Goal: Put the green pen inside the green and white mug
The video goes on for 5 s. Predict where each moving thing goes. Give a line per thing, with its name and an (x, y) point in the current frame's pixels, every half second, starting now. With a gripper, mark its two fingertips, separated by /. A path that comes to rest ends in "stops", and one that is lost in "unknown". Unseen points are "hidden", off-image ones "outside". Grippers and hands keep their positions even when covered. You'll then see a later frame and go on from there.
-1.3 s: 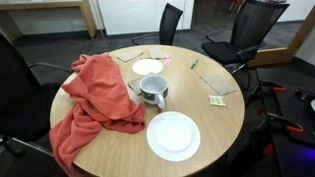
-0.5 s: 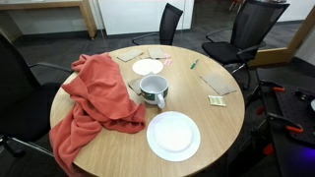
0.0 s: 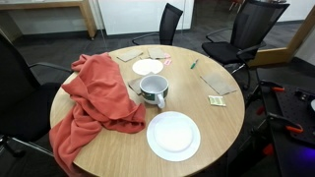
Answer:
gripper: outside outside (229, 9)/(210, 6) (223, 22)/(204, 19) (220, 29)/(203, 27) (217, 32)/(200, 29) (207, 43)/(191, 42) (202, 50)/(188, 49) (201, 56)/(188, 54) (201, 58)/(188, 56) (200, 59)/(187, 57)

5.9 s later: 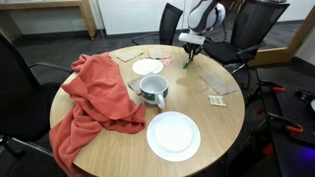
green pen: (188, 63) (185, 58) (184, 49) (182, 43) (180, 44) (181, 46) (179, 46) (177, 47) (172, 46) (166, 46) (164, 50)
gripper: (193, 59)/(191, 59) (189, 54)/(187, 54) (185, 41)/(183, 41) (178, 36)/(176, 36) (171, 36)/(169, 37) (168, 39)/(167, 41) (169, 40)/(167, 41) (163, 43)/(162, 44) (156, 43)/(156, 45) (148, 44)/(149, 45) (147, 48)/(149, 48)

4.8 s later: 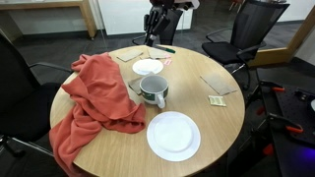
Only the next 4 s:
green pen: (163, 48) (165, 53) (164, 59) (161, 62) (155, 65) (153, 71) (152, 77) (154, 93) (154, 93)
gripper: (147, 46)/(148, 46) (152, 51)/(155, 51) (155, 57)/(158, 58) (153, 59)/(156, 59) (148, 63)/(151, 63) (147, 70)/(150, 70) (145, 75)/(148, 75) (138, 74)/(154, 76) (135, 71)/(158, 75)

